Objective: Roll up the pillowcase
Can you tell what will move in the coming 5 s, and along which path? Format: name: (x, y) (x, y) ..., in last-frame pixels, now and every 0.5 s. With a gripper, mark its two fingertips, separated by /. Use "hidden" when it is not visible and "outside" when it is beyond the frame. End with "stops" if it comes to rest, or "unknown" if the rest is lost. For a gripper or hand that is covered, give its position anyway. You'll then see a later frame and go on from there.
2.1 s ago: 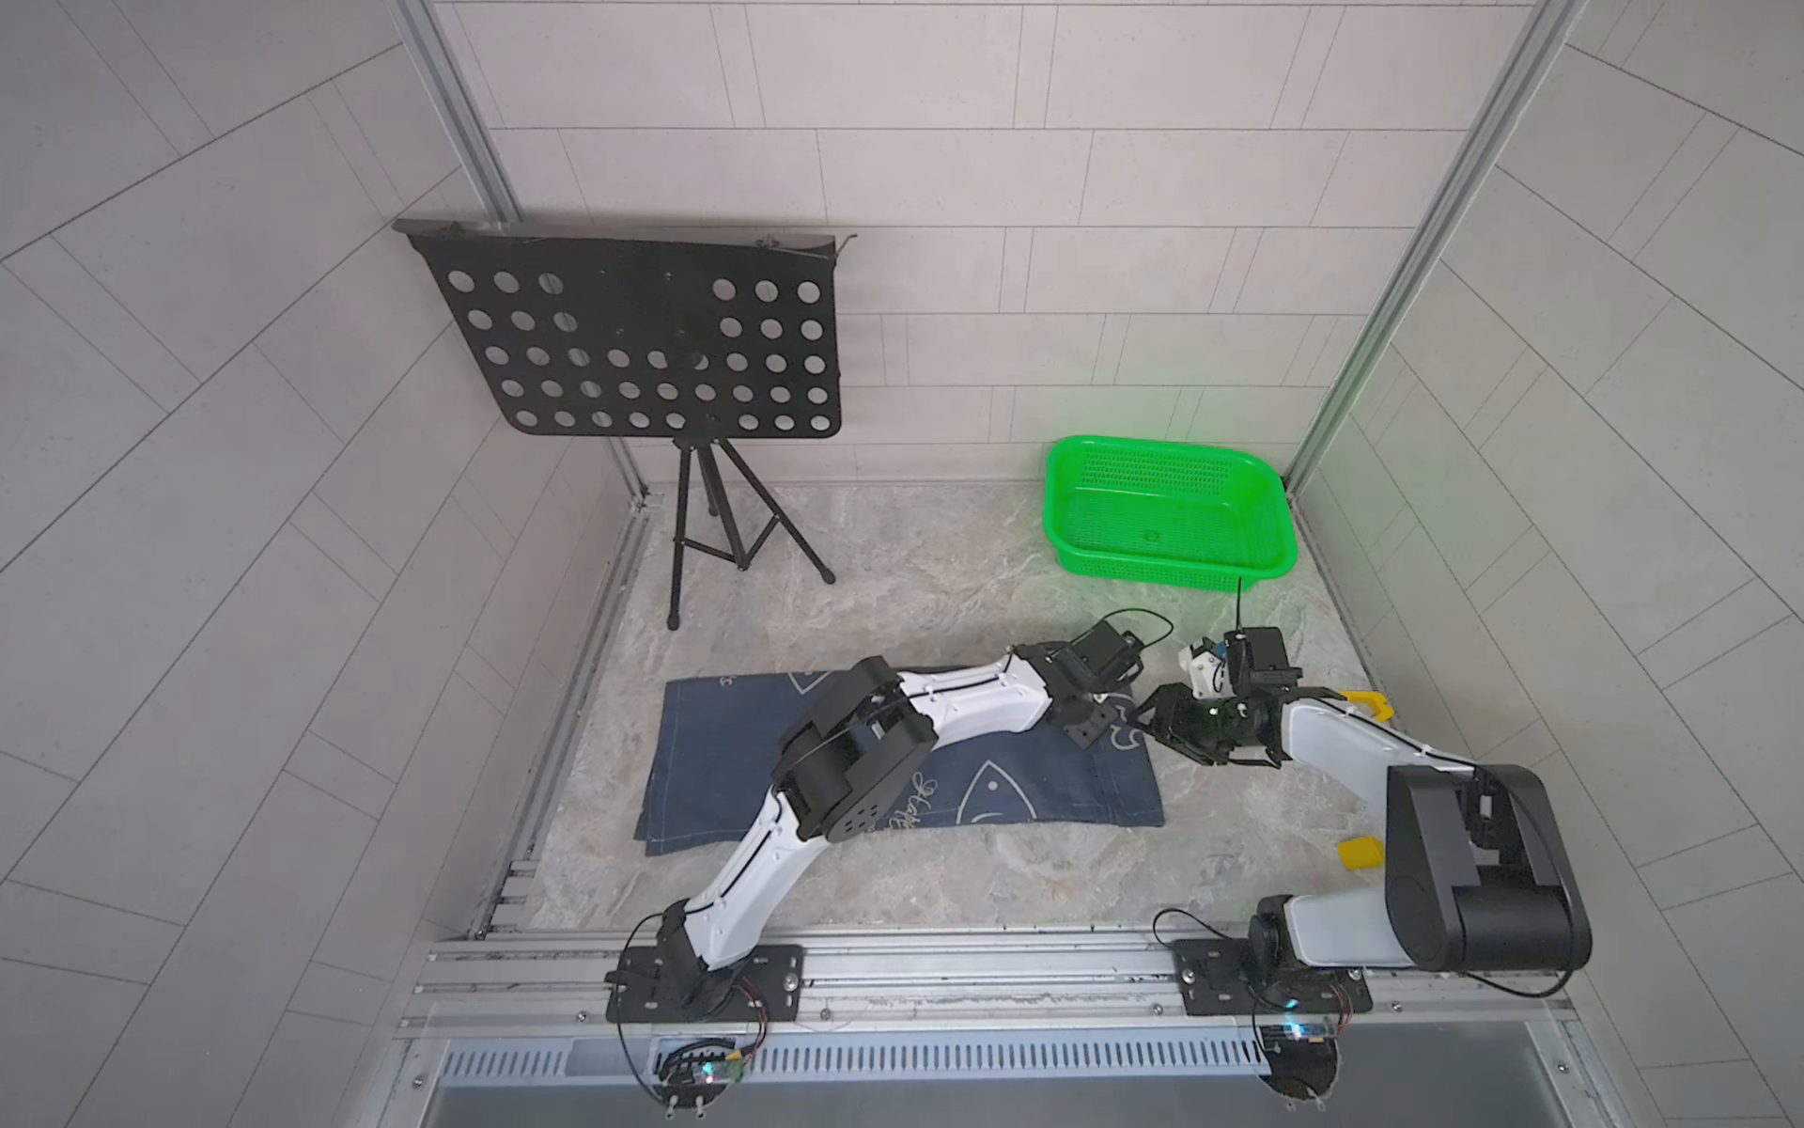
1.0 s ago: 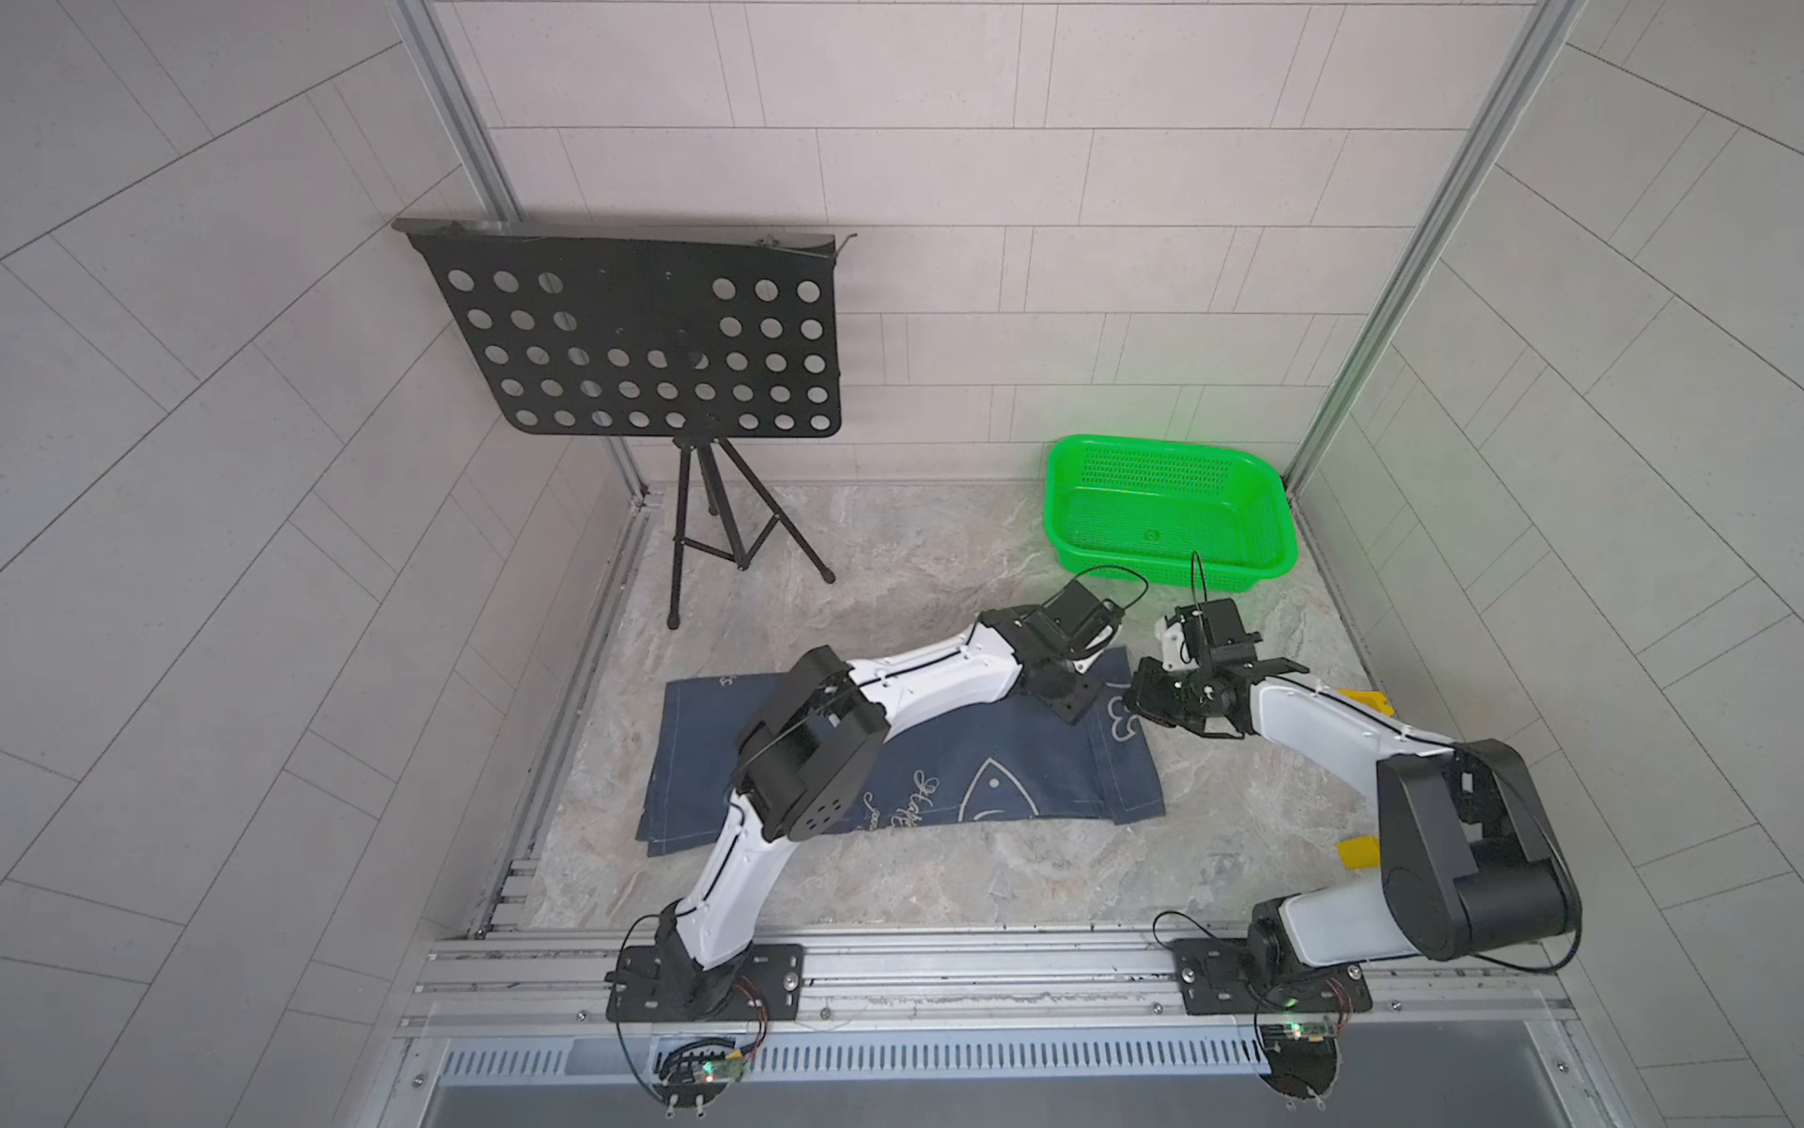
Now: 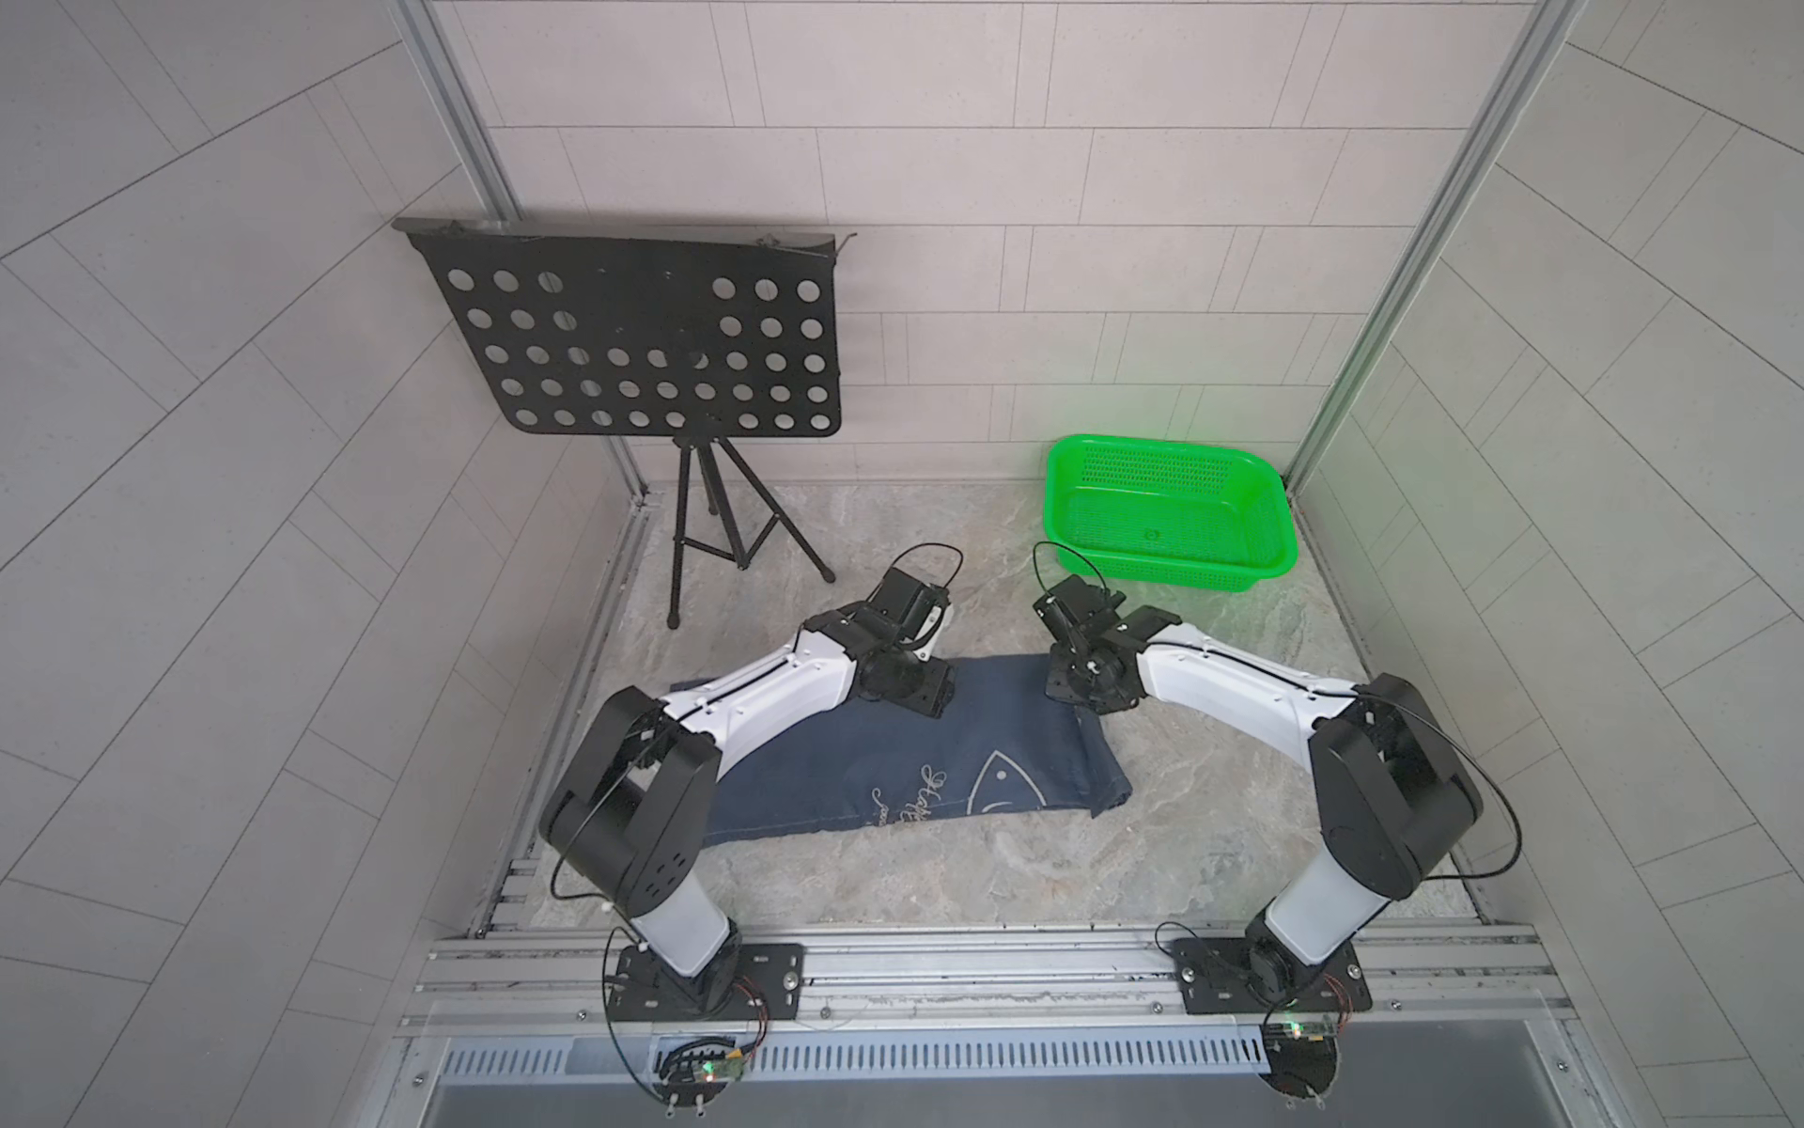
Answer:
left gripper: (950, 694)/(942, 713) (948, 704)/(936, 723) (950, 711)/(938, 731) (946, 717)/(935, 736) (957, 721)/(945, 741) (1005, 724)/(992, 744) (1051, 738)/(1037, 758) (1050, 749)/(1036, 768) (1049, 761)/(1035, 778) (1038, 732)/(1026, 748) (1026, 739)/(1015, 750)
right gripper: (1054, 694)/(1060, 699) (1023, 698)/(1029, 704) (1009, 693)/(1015, 698) (1010, 679)/(1015, 684) (1007, 661)/(1014, 671) (1024, 634)/(1032, 653) (1042, 625)/(1050, 649) (1051, 628)/(1061, 649) (1060, 631)/(1071, 649) (1065, 683)/(1082, 704) (1049, 674)/(1063, 697)

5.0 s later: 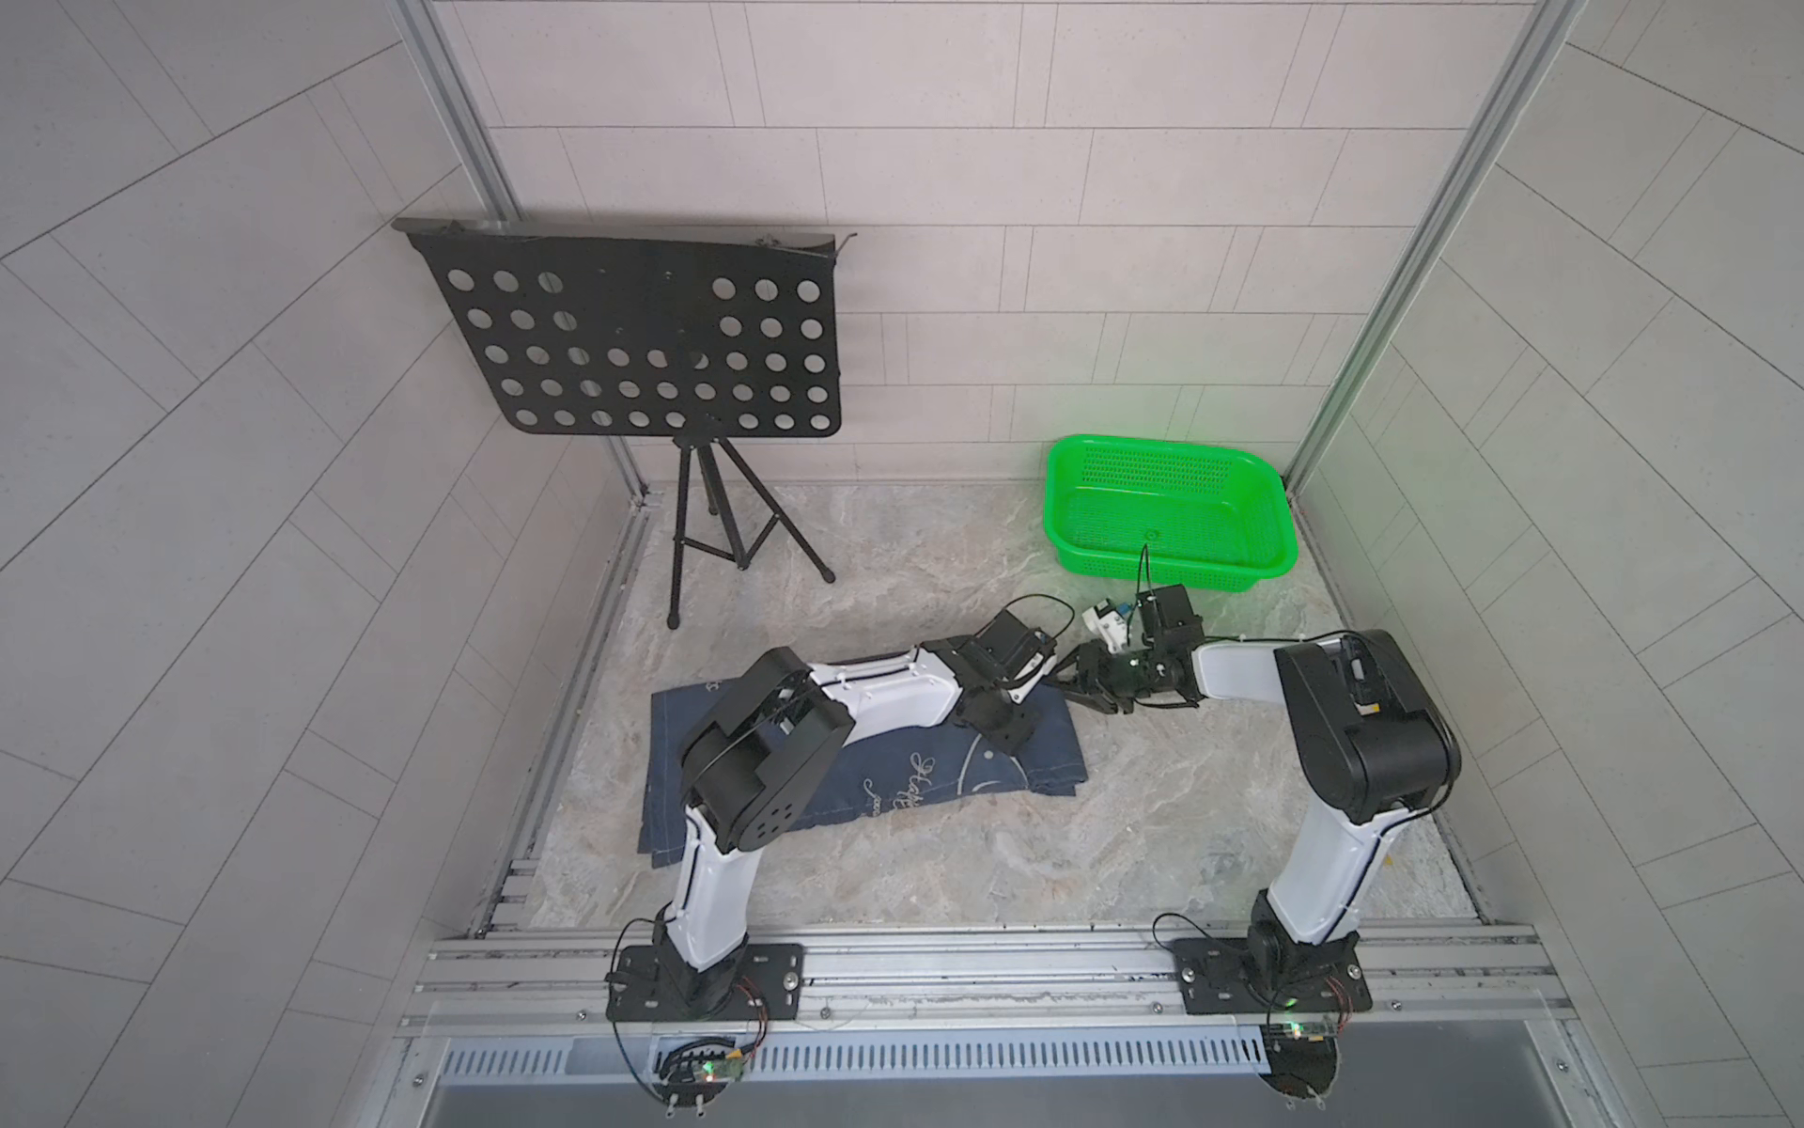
dark blue pillowcase: (860, 742) (860, 742) (896, 730) (878, 737) (851, 739) stops
left gripper: (1026, 739)/(1015, 750) (1020, 739)/(1009, 750) (1012, 708)/(998, 728) (949, 705)/(937, 725) (919, 722)/(908, 742) (925, 728)/(913, 747) (975, 742)/(961, 764) (997, 743)/(983, 763) (1005, 759)/(991, 776) (1002, 778)/(988, 795) (1001, 776)/(987, 794)
right gripper: (1049, 674)/(1063, 697) (1049, 688)/(1054, 697) (1080, 674)/(1085, 682) (1026, 686)/(1031, 692) (961, 702)/(967, 708) (933, 697)/(942, 705) (956, 623)/(970, 643) stops

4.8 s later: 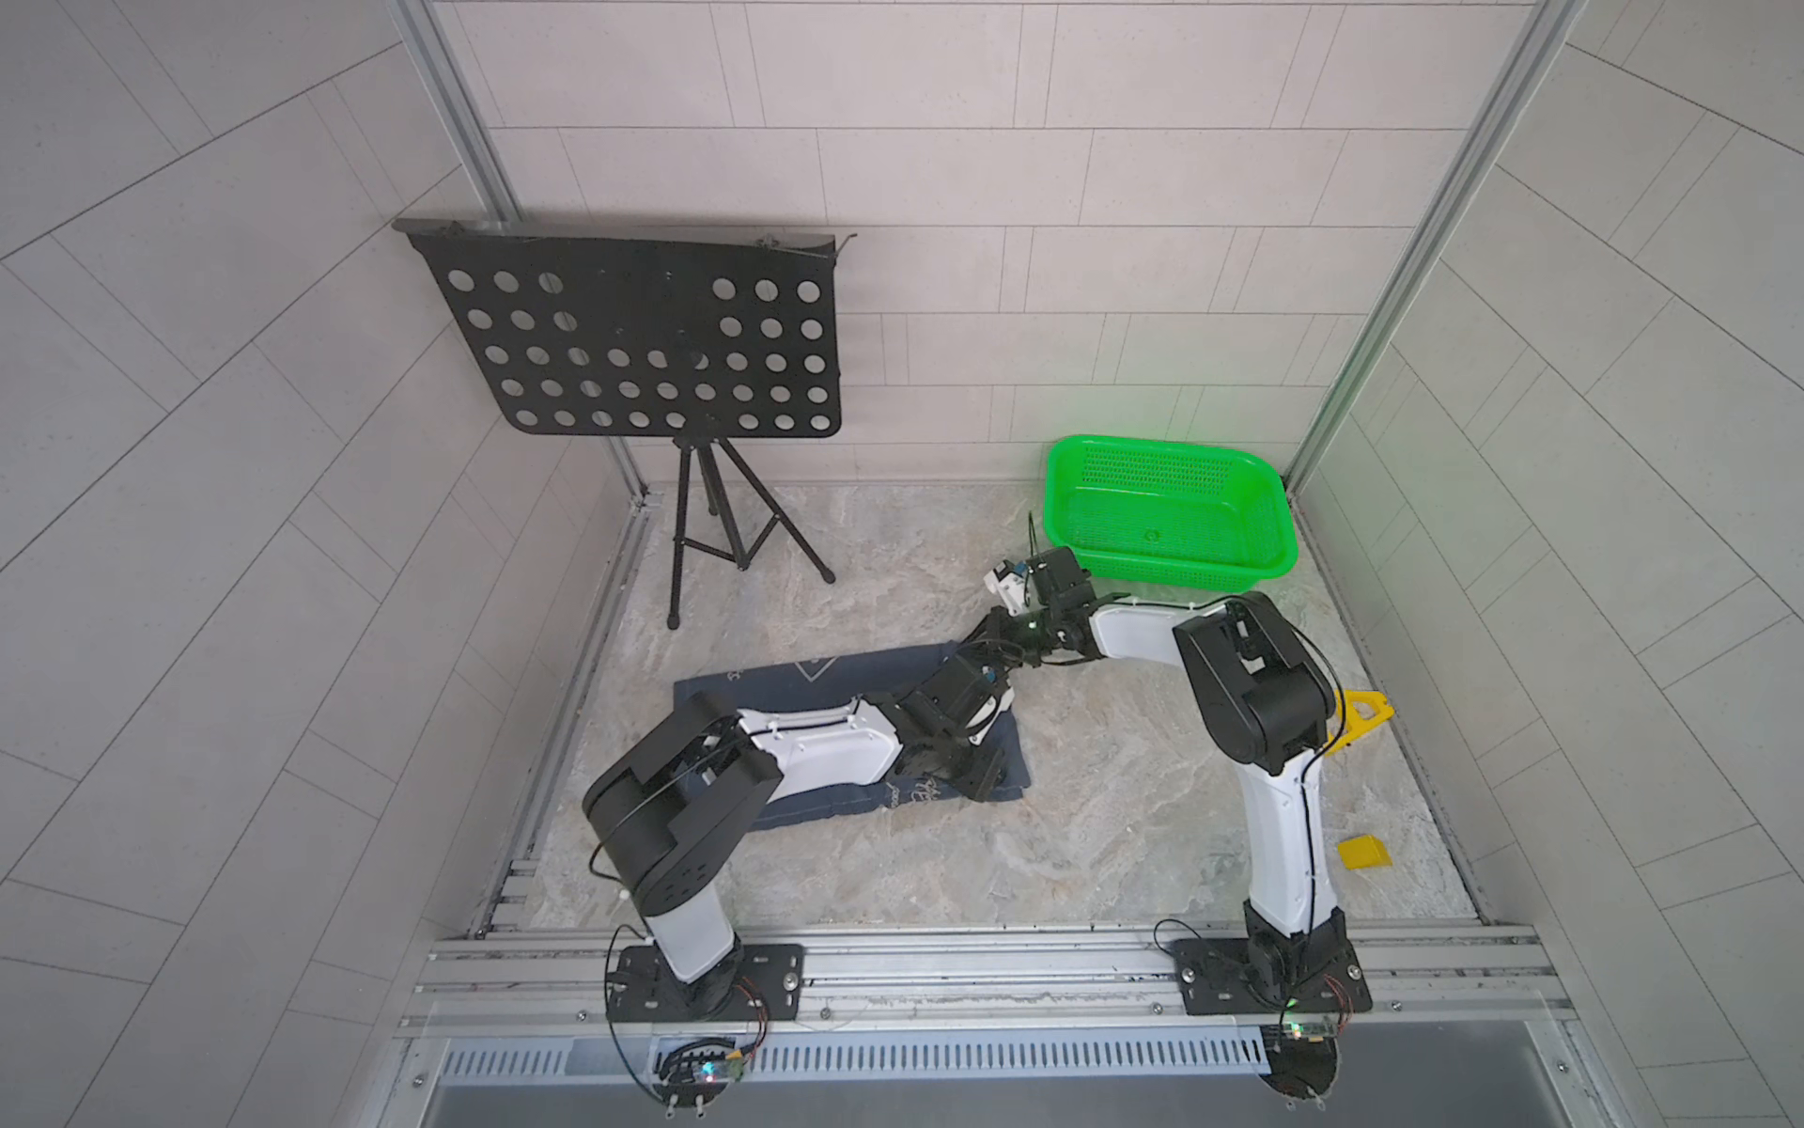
dark blue pillowcase: (848, 736) (848, 736) (848, 736) (848, 736) (858, 734) (899, 731) (932, 728) (915, 728) stops
left gripper: (1001, 778)/(987, 795) (1001, 774)/(987, 793) (983, 739)/(969, 756) (967, 739)/(955, 754) (966, 740)/(955, 754) (972, 728)/(961, 745) (973, 720)/(961, 740) (956, 734)/(943, 752) (956, 741)/(942, 759) (999, 735)/(984, 755) (1006, 773)/(992, 790)
right gripper: (958, 646)/(975, 663) (972, 620)/(987, 634) (1014, 664)/(1032, 683) (1001, 681)/(1020, 701) (1001, 686)/(1013, 698) (1033, 685)/(1040, 694) (1050, 681)/(1057, 689) (1009, 681)/(1018, 690) (987, 665)/(997, 676) (993, 621)/(1007, 640) (984, 640)/(998, 657)

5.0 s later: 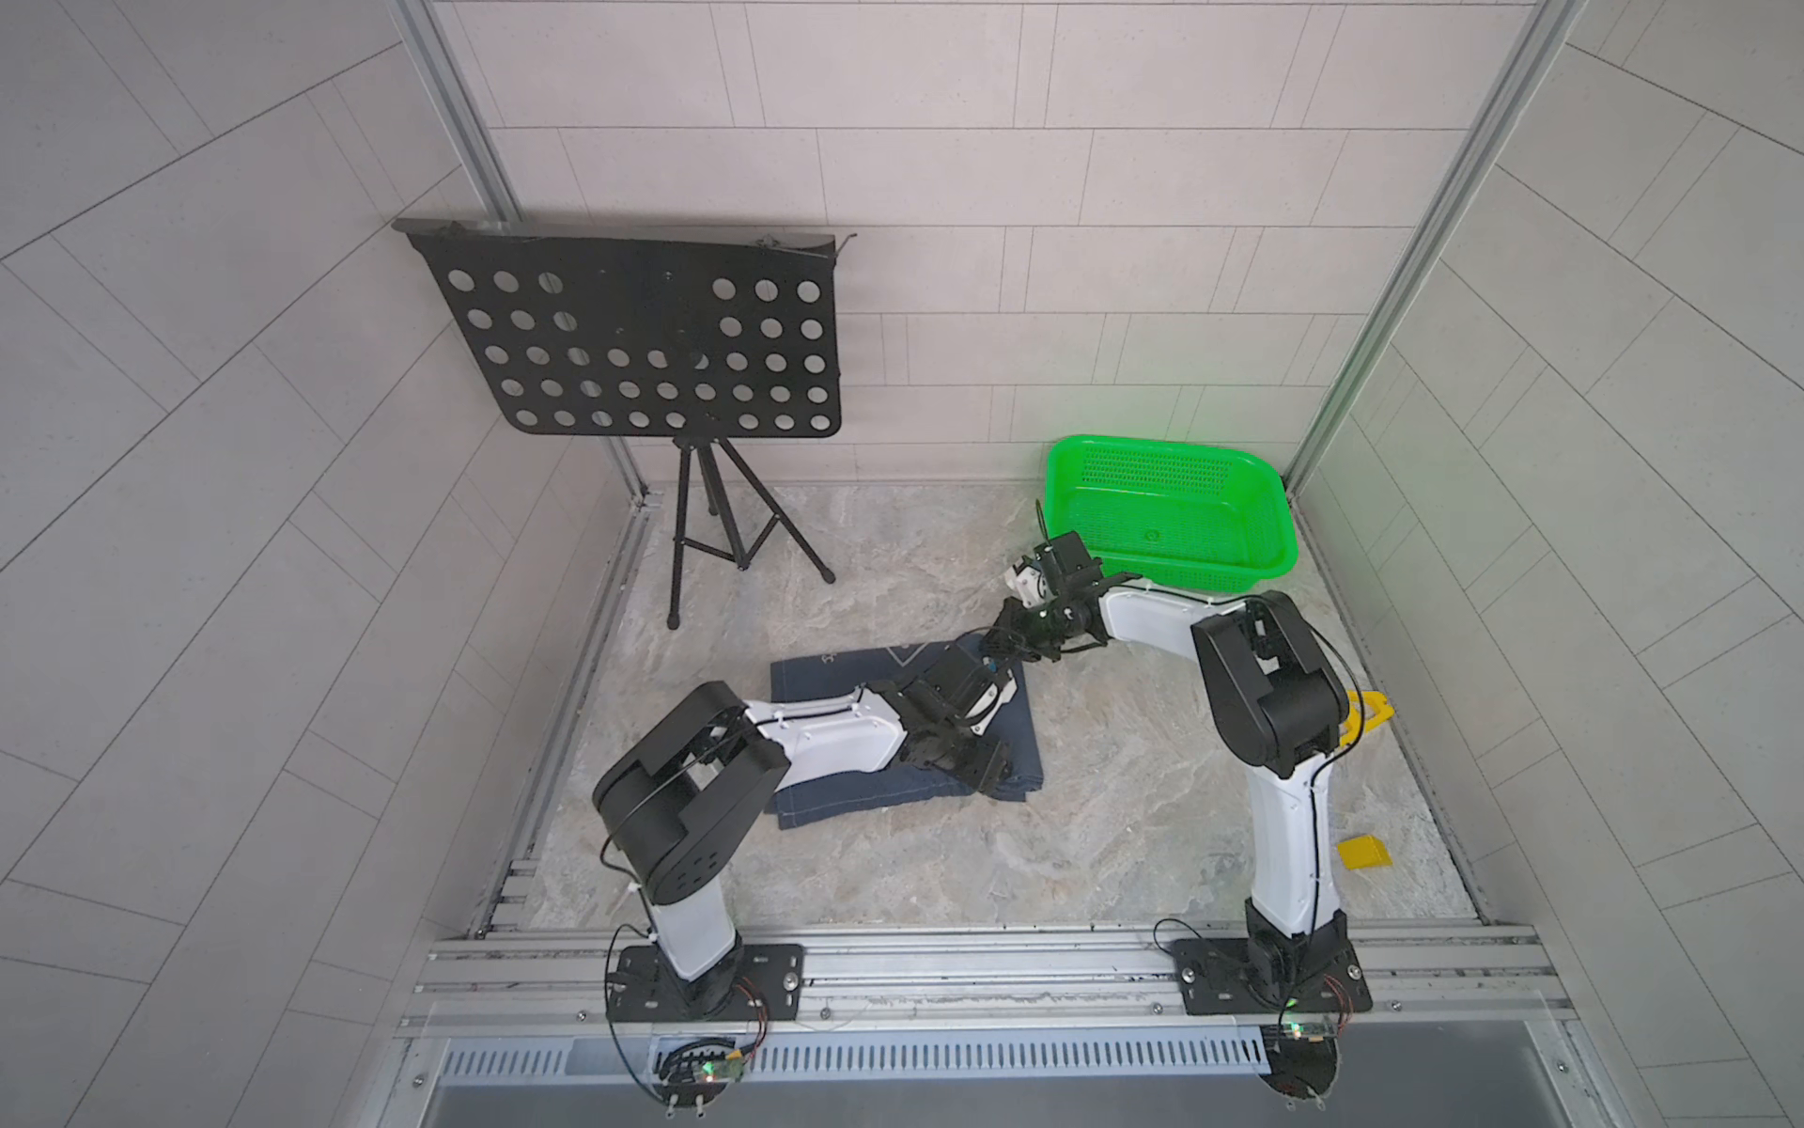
dark blue pillowcase: (905, 725) (905, 725) (905, 725) (907, 725) (939, 725) (975, 728) (952, 736) stops
left gripper: (1006, 773)/(992, 790) (1006, 740)/(992, 759) (991, 734)/(979, 751) (979, 739)/(968, 753) (981, 726)/(970, 743) (958, 708)/(947, 730) (943, 721)/(931, 744) (930, 730)/(919, 753) (966, 752)/(954, 773) (1002, 774)/(988, 794) (1001, 765)/(987, 786)
right gripper: (984, 640)/(998, 657) (1016, 622)/(1034, 637) (1024, 655)/(1044, 673) (1014, 688)/(1027, 700) (1037, 687)/(1046, 695) (1068, 688)/(1077, 697) (1013, 699)/(1021, 704) (970, 711)/(978, 716) (974, 682)/(986, 694) (977, 654)/(994, 673) (997, 655)/(1015, 674)

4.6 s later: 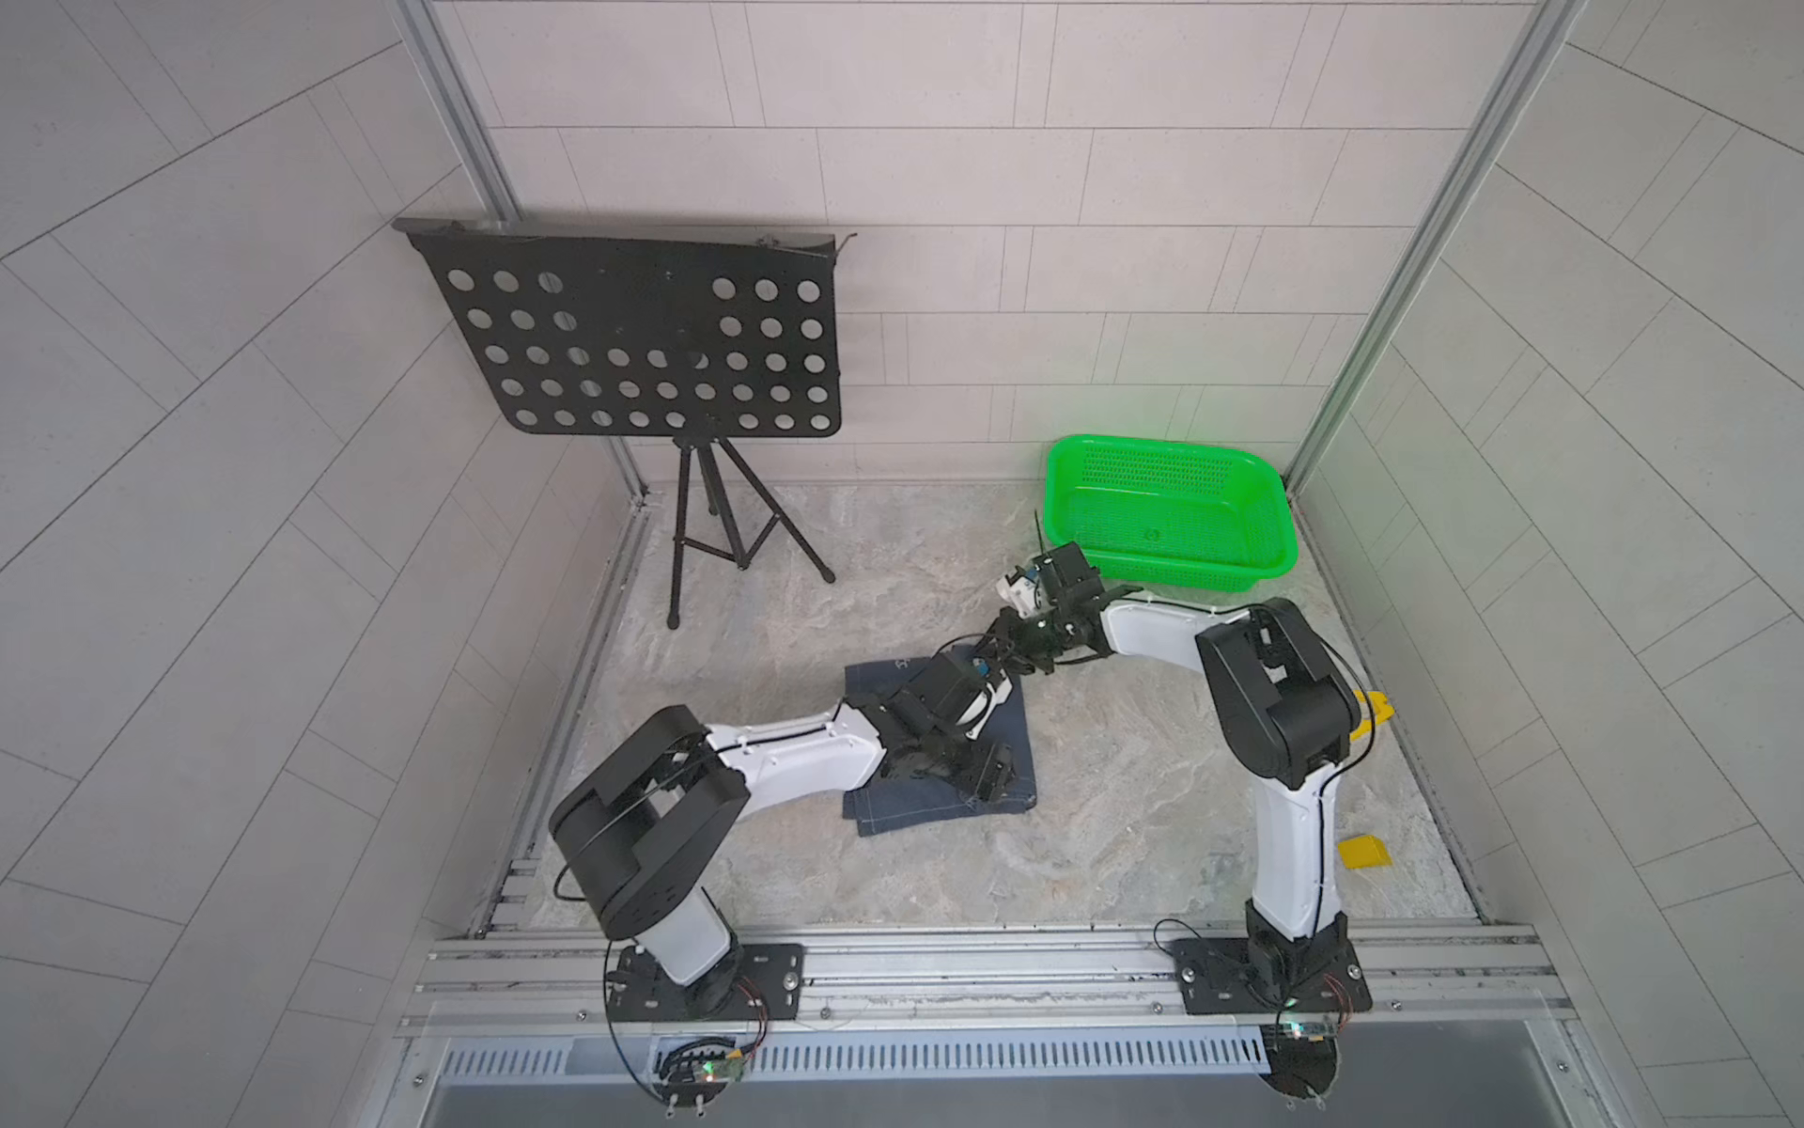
dark blue pillowcase: (939, 739) (941, 740) (944, 742) (944, 742) (944, 742) (984, 745) (999, 752) (987, 773) stops
left gripper: (1009, 778)/(995, 798) (1000, 762)/(985, 783) (990, 746)/(976, 768) (968, 750)/(957, 767) (965, 752)/(953, 769) (955, 742)/(943, 760) (939, 736)/(928, 756) (916, 738)/(907, 758) (910, 739)/(902, 761) (943, 705)/(932, 725) (977, 670)/(963, 686)
right gripper: (978, 649)/(995, 668) (1001, 657)/(1020, 675) (1024, 665)/(1044, 682) (1013, 697)/(1033, 717) (1007, 706)/(1018, 717) (1036, 708)/(1045, 714) (1026, 714)/(1034, 720) (975, 746)/(983, 749) (966, 739)/(981, 749) (982, 778)/(1004, 797) (997, 825)/(1026, 854)

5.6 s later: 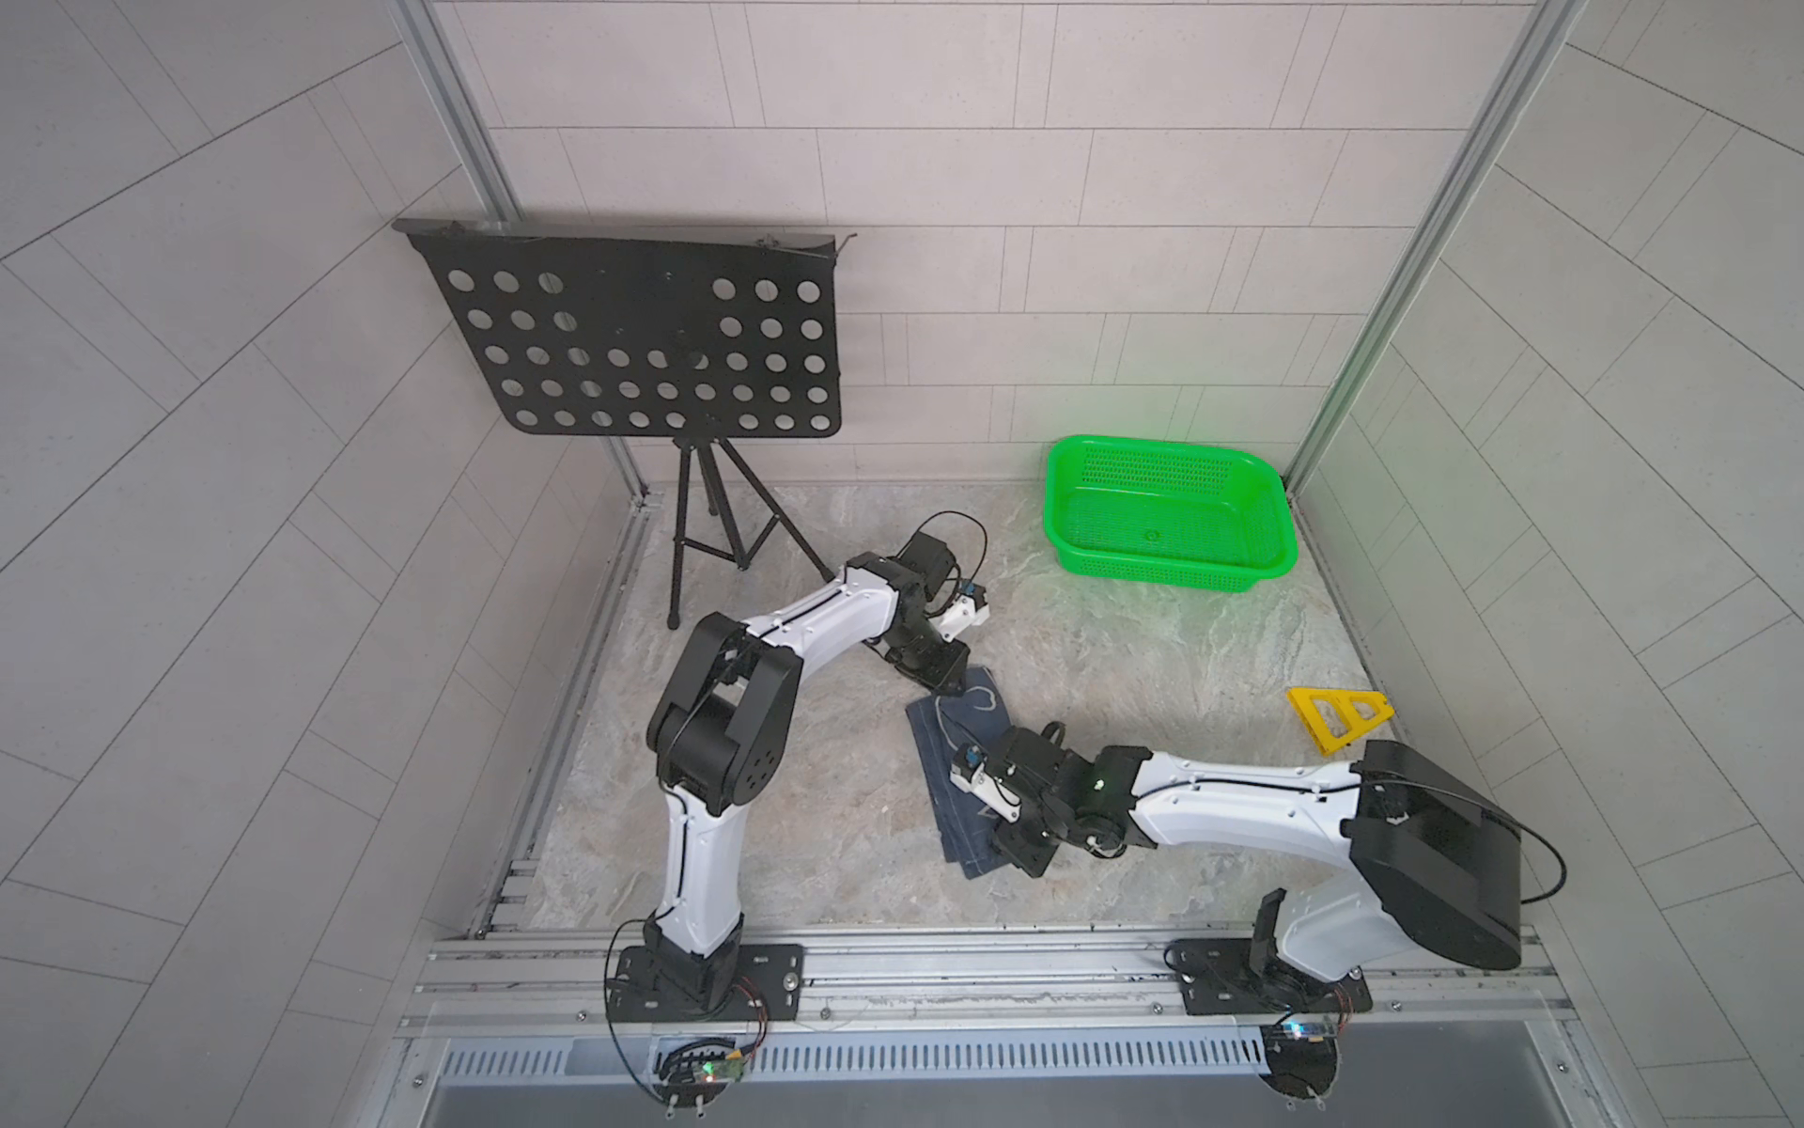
dark blue pillowcase: (975, 773) (975, 770) (975, 770) (970, 767) (964, 767) (958, 767) (990, 701) (1084, 528) (1115, 448) (1160, 487) (1175, 526)
left gripper: (967, 682)/(953, 697) (950, 688)/(936, 702) (942, 697)/(927, 708) (938, 693)/(925, 705) (937, 692)/(925, 703) (936, 691)/(925, 702) (941, 625)/(930, 647) (942, 602)/(930, 630) (942, 609)/(930, 637) (944, 623)/(933, 649) (944, 626)/(933, 651)
right gripper: (992, 843)/(1029, 871) (995, 838)/(1029, 866) (1001, 838)/(1037, 866) (1004, 816)/(1045, 846) (981, 778)/(1016, 804) (958, 739)/(987, 761) (987, 681)/(1003, 698) (1087, 519)/(1101, 536) (1123, 452)/(1134, 467) (1167, 488)/(1178, 502) (1177, 521)/(1187, 537)

